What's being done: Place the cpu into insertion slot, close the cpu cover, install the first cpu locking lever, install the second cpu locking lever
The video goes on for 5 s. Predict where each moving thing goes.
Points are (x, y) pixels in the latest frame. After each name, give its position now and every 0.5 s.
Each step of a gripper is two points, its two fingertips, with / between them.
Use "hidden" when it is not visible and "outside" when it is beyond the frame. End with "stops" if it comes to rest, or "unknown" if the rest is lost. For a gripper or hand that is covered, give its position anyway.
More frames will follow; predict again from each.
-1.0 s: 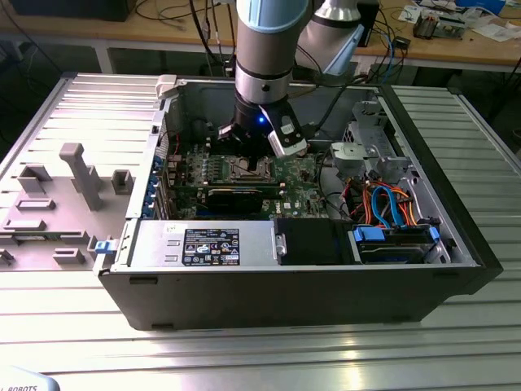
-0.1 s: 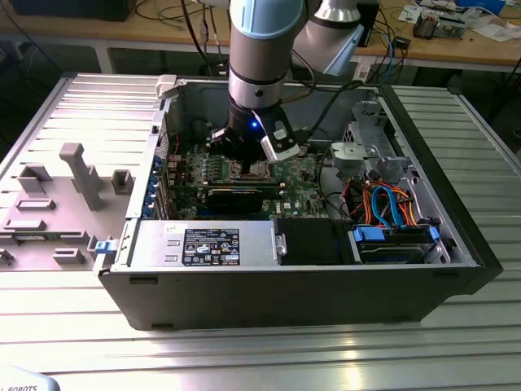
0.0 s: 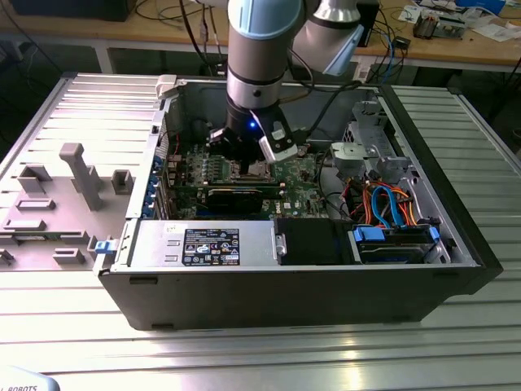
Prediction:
gripper: (244, 170)/(244, 170) (241, 172)/(240, 172) (240, 172)/(239, 172) (238, 173)/(238, 173) (236, 176)/(235, 176) (234, 177)/(234, 177) stops

